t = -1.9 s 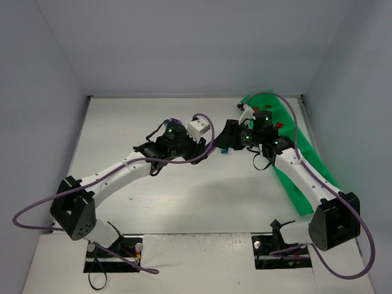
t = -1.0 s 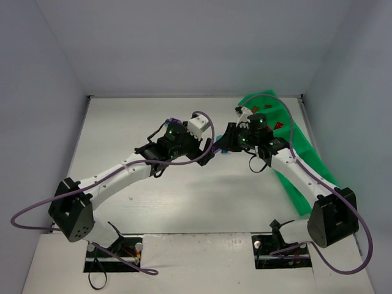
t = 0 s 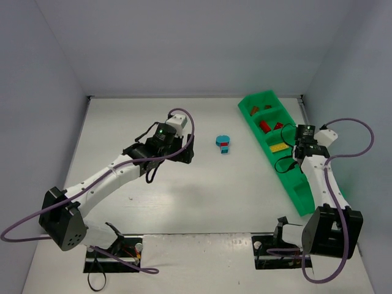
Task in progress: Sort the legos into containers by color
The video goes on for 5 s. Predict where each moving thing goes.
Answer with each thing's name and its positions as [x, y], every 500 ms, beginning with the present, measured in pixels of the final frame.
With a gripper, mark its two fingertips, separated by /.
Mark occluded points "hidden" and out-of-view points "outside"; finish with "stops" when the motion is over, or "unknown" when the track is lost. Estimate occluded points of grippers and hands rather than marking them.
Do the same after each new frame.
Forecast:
purple rounded lego brick: hidden [175, 123] hidden hidden hidden hidden [164, 121] [164, 121] [165, 121] [171, 121] [180, 122]
teal lego brick: hidden hidden hidden hidden hidden hidden hidden hidden hidden [177, 119] [186, 120]
yellow curved lego brick: hidden hidden [173, 129] [173, 129] [172, 128] hidden [166, 125] [166, 125] [167, 125] [178, 122] [191, 123]
robot's left gripper: [173, 149]/[192, 154] [164, 145]/[183, 147] [163, 126]/[181, 127] [167, 120]/[184, 124] [172, 124]/[179, 126] [170, 132]/[183, 134] [157, 109]/[174, 111] [159, 120]/[174, 122] [165, 120]/[170, 121] [170, 124]/[175, 125] [184, 114]/[187, 116]
robot's right gripper: [303, 158]/[307, 162] [297, 159]/[306, 167] [268, 137]/[282, 143] [259, 140]/[273, 145] [258, 140]/[271, 144] [249, 140]/[262, 143] [247, 139]/[260, 142] [246, 141]/[260, 143] [244, 142]/[258, 144] [235, 142]/[247, 143] [211, 138]/[217, 132]

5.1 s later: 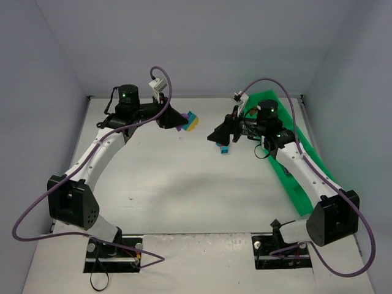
purple rounded lego brick: [182, 122] [181, 130] [182, 134] [183, 136] [183, 139] [183, 141] [183, 143] stops
teal lego brick: [189, 121] [188, 129] [190, 134] [190, 135] [191, 138] [191, 140] [191, 143] [192, 143] [193, 144] stops
yellow curved lego brick: [193, 124] [192, 133] [194, 138] [194, 140] [194, 142] [194, 145] [194, 147] [195, 148] stops
robot's left gripper: [185, 118]/[187, 121] [184, 126]/[186, 130] [186, 131]/[187, 134] [187, 133]/[188, 136] [188, 135]/[189, 139] [189, 136]/[191, 142] [190, 139]/[191, 143] stops
robot's right gripper: [208, 137]/[214, 130] [194, 141]/[197, 131] [191, 144]/[193, 133] [190, 144]/[192, 135] [191, 145]/[192, 139] [192, 148]/[193, 142] [191, 148]/[192, 143] [191, 150]/[192, 143] [192, 151]/[193, 145] [193, 151]/[194, 146] [196, 153]/[198, 148]

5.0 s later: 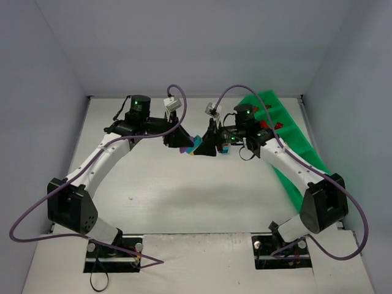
purple rounded lego brick: [186, 145] [184, 139] [183, 146] [184, 163] [184, 170] stops
teal lego brick: [194, 145] [211, 152] [220, 144] [222, 146] [220, 149] [209, 148] [203, 150] [202, 152] [202, 154] [200, 153] [192, 144]
yellow curved lego brick: [196, 149] [213, 156] [223, 148] [224, 150] [222, 153] [211, 153] [206, 155] [206, 157] [206, 159] [206, 161] hidden
robot's left gripper: [191, 139]/[193, 143] [189, 133]/[190, 137] [187, 138]/[191, 141] [187, 165]/[194, 169] [189, 153]/[198, 160] [195, 141]/[198, 150] [196, 145]/[199, 154] [199, 148]/[202, 157] [202, 151]/[203, 155] [199, 146]/[200, 150] [192, 140]/[195, 143]
robot's right gripper: [195, 152]/[196, 147] [211, 160]/[214, 156] [221, 151]/[226, 148] [222, 151]/[228, 148] [220, 156]/[224, 153] [210, 155]/[212, 150] [204, 158]/[205, 153] [202, 159]/[203, 154] [202, 159]/[203, 154] [207, 171]/[208, 166] [229, 146]/[235, 144]

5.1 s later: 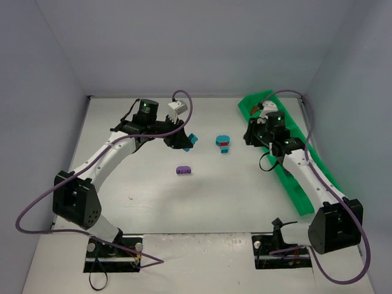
teal lego brick: [190, 142] [188, 145] [189, 147] [196, 145] [206, 143] [207, 142] [218, 142] [237, 143] hidden hidden hidden
robot's left gripper: [189, 142]/[192, 145] [184, 146]/[188, 149] [185, 147]/[189, 150] [193, 144]/[197, 148] [202, 143]/[206, 148] [204, 142]/[208, 147] [201, 138]/[211, 149] [189, 136]/[202, 146] [186, 137]/[199, 146] [184, 138]/[198, 147] [186, 142]/[199, 150]
robot's right gripper: [245, 137]/[252, 137] [277, 141]/[284, 144] [271, 134]/[288, 141] [223, 129]/[237, 131] [207, 136]/[219, 136] [206, 140]/[214, 141] [212, 142]/[216, 142] [260, 140]/[266, 142] [302, 156]/[308, 160] [322, 164]/[327, 170] [326, 176]/[330, 183]

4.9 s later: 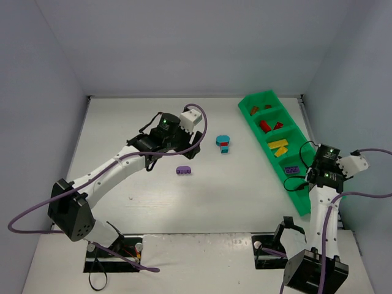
purple rounded lego brick: [184, 170] [184, 170] [184, 170] [184, 170] [183, 172] [198, 157] [215, 138] [223, 133] [223, 134] [230, 136] hidden
robot's left gripper: [186, 141]/[199, 149] [183, 144]/[196, 152] [178, 147]/[190, 156] [181, 159]/[190, 168] [185, 169]/[187, 171] [199, 151]/[202, 154] [215, 132]/[218, 133] [223, 131]/[226, 131] [222, 133]/[225, 133] [211, 138]/[225, 138] [188, 137]/[205, 140]
robot's right gripper: [327, 175]/[331, 181] [320, 172]/[330, 191] [296, 138]/[314, 150] [268, 143]/[285, 148] [259, 147]/[275, 150] [246, 151]/[260, 152] [225, 152]/[239, 149] [213, 147]/[229, 143] [220, 140]/[226, 138] [232, 143]/[239, 143] [288, 156]/[294, 161]

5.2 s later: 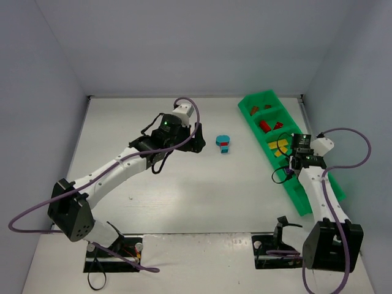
teal and red lego stack: [223, 144] [223, 144] [223, 144] [223, 144] hidden hidden [220, 141] [223, 156] [244, 185] [247, 189] [247, 189]
robot's left gripper: [186, 139]/[204, 143] [191, 144]/[208, 150] [205, 141]/[222, 144] [213, 151]/[230, 152] [214, 147]/[225, 148] [206, 151]/[211, 153] [213, 143]/[218, 149] [217, 148]/[221, 155] [215, 149]/[221, 160] [221, 168]/[229, 184] [236, 180]/[239, 197]
robot's right gripper: [295, 161]/[301, 167] [289, 152]/[306, 167] [275, 144]/[294, 156] [271, 147]/[289, 158] [268, 149]/[286, 159] [252, 148]/[269, 153] [231, 142]/[243, 142] [221, 144]/[232, 144] [223, 146]/[235, 146] [243, 149]/[260, 153] [264, 150]/[280, 160]

